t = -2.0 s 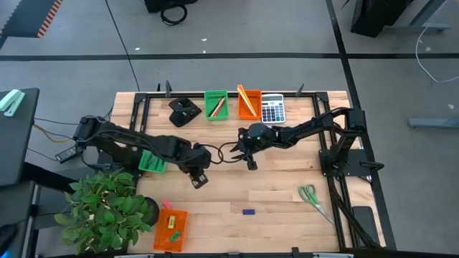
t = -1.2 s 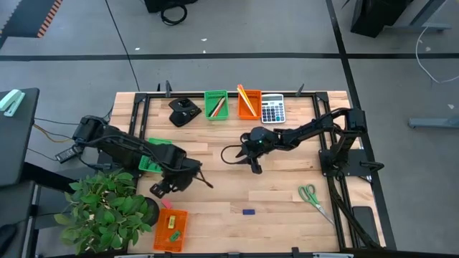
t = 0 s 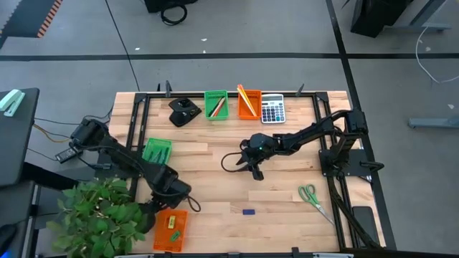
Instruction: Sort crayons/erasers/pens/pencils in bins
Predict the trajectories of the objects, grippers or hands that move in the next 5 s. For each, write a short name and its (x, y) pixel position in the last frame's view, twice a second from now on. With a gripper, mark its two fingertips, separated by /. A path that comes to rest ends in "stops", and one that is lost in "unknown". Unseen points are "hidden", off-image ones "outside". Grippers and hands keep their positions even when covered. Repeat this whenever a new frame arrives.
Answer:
potted green plant: (103, 218) (102, 219) (102, 219) (106, 219) (113, 220) (116, 227) stops
robot's left gripper: (162, 205)/(155, 213) (165, 199)/(158, 206) (167, 198)/(159, 204) (169, 197)/(163, 202) (164, 197)/(158, 203) (161, 194)/(155, 200) (177, 174)/(171, 179) (202, 165)/(203, 172) (211, 146)/(214, 149) (224, 169)/(224, 172) (221, 183)/(221, 183)
robot's right gripper: (238, 171)/(236, 165) (238, 171)/(236, 166) (238, 171)/(236, 166) (238, 171)/(236, 166) (238, 171)/(236, 165) (238, 171)/(236, 165) (239, 171)/(237, 166) (239, 171)/(238, 166) (240, 177)/(240, 171) (240, 188)/(240, 182) (241, 190)/(243, 184)

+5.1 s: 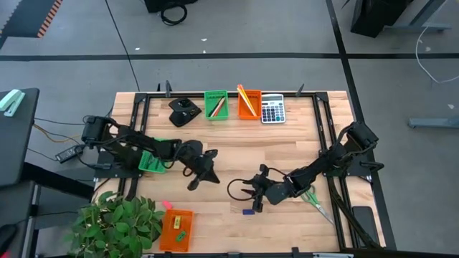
potted green plant: (116, 227) (116, 227) (116, 227) (116, 227) (116, 227) (116, 227) (116, 227) (114, 223) (115, 209) (122, 216) (113, 222)
robot's left gripper: (220, 183)/(219, 183) (200, 187)/(200, 188) (172, 191)/(171, 192) (165, 192)/(162, 194) (164, 197)/(157, 199) (172, 201)/(166, 206) (173, 203)/(165, 210) (173, 206)/(164, 211) (173, 203)/(167, 207) (171, 204)/(165, 208) (164, 194)/(161, 196)
robot's right gripper: (241, 190)/(243, 183) (241, 180)/(243, 173) (238, 163)/(241, 157) (238, 146)/(240, 140) (234, 133)/(236, 127) (233, 131)/(236, 126) (234, 131)/(237, 126) (235, 135)/(238, 130) stops

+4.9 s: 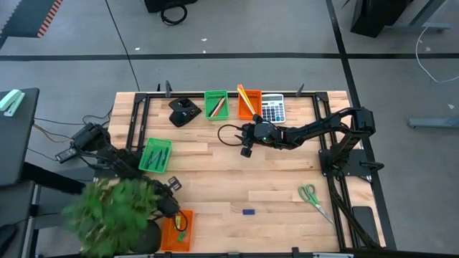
potted green plant: (113, 218) (114, 239) stops
robot's left gripper: (167, 196)/(163, 199) (159, 190)/(158, 191) (166, 188)/(165, 190) (197, 171)/(198, 171) (200, 157)/(201, 158) (200, 154)/(200, 154) (200, 144)/(201, 145) (216, 148)/(217, 149) (223, 153)/(223, 154) (228, 158)/(228, 158) (228, 157)/(229, 158)
robot's right gripper: (235, 135)/(237, 129) (235, 136)/(237, 130) (239, 140)/(241, 134) (236, 140)/(238, 134) (234, 153)/(236, 148) (243, 170)/(244, 161) (253, 190)/(253, 182) (249, 201)/(249, 193) (248, 213)/(248, 204) (249, 215)/(249, 207) (250, 214)/(250, 208)

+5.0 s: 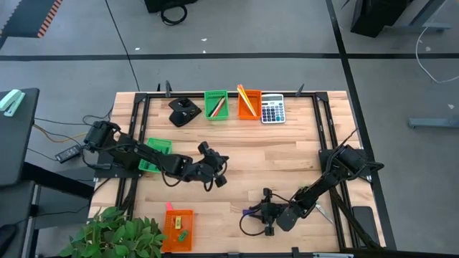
purple eraser: (249, 212) (248, 211) (236, 212) (207, 219) (190, 227) (187, 232) (185, 223) (176, 233) stops
robot's left gripper: (228, 157)/(229, 158) (228, 157)/(229, 158) (227, 164)/(227, 165) (214, 170)/(214, 171) (205, 168)/(205, 168) (199, 169)/(199, 171) (183, 171)/(183, 173) (176, 168)/(176, 169) (176, 169)/(176, 169) (180, 170)/(181, 171) (182, 202)/(182, 204)
robot's right gripper: (250, 214)/(250, 208) (249, 211)/(249, 207) (240, 213)/(240, 208) (210, 221)/(209, 216) (192, 230)/(190, 225) (189, 235)/(187, 231) (186, 224)/(184, 219) (186, 225)/(182, 218) (191, 228)/(188, 221) (213, 218)/(210, 211) (245, 191)/(243, 184)

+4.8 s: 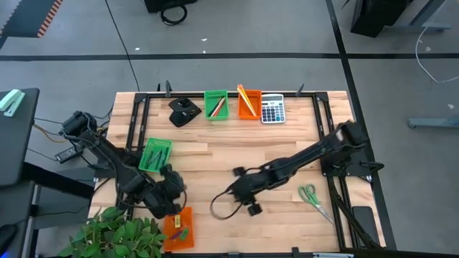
orange plastic basket: (178, 229) (179, 231) (179, 232) (179, 232) (185, 228) (192, 226) stops
purple eraser: (176, 234) (177, 236) (177, 237) (177, 237) (183, 234) (190, 232) stops
yellow eraser: (177, 221) (178, 223) (178, 224) (178, 224) (183, 221) (189, 220) stops
green eraser: (184, 234) (185, 236) (185, 237) (185, 237) (191, 235) (199, 233) stops
robot's left gripper: (187, 185)/(187, 188) (178, 208)/(178, 211) (178, 204)/(178, 215) (182, 209)/(182, 219) (193, 208)/(193, 210) (202, 206)/(202, 208) (201, 206)/(201, 211) (180, 193)/(179, 198) (178, 198)/(177, 204) (174, 205)/(173, 210) (171, 209)/(169, 214)
robot's right gripper: (233, 204)/(231, 197) (256, 182)/(256, 175) (260, 179)/(260, 172) (261, 178)/(261, 171) (263, 178)/(262, 171) (263, 178)/(263, 171) (264, 178)/(263, 171) (263, 178)/(263, 171) (263, 179)/(264, 172) (263, 177)/(264, 171) (262, 174)/(264, 169)

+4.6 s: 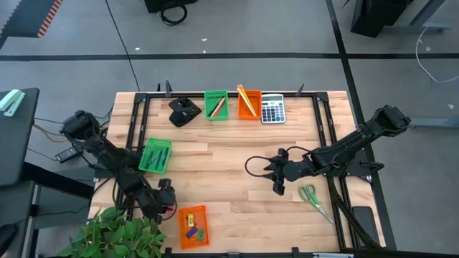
robot's left gripper: (174, 206)/(173, 211) (171, 208)/(169, 213) (165, 201)/(162, 205) (160, 202)/(156, 207) (170, 198)/(162, 206) (174, 201)/(165, 207) (173, 204)/(164, 209) (171, 206)/(165, 209) (171, 207)/(167, 209) (169, 200)/(167, 202) (176, 195)/(174, 197)
robot's right gripper: (263, 176)/(264, 170) (262, 174)/(264, 168) (261, 171)/(264, 166) (261, 168)/(264, 162) (261, 167)/(264, 161) (263, 167)/(266, 161) stops

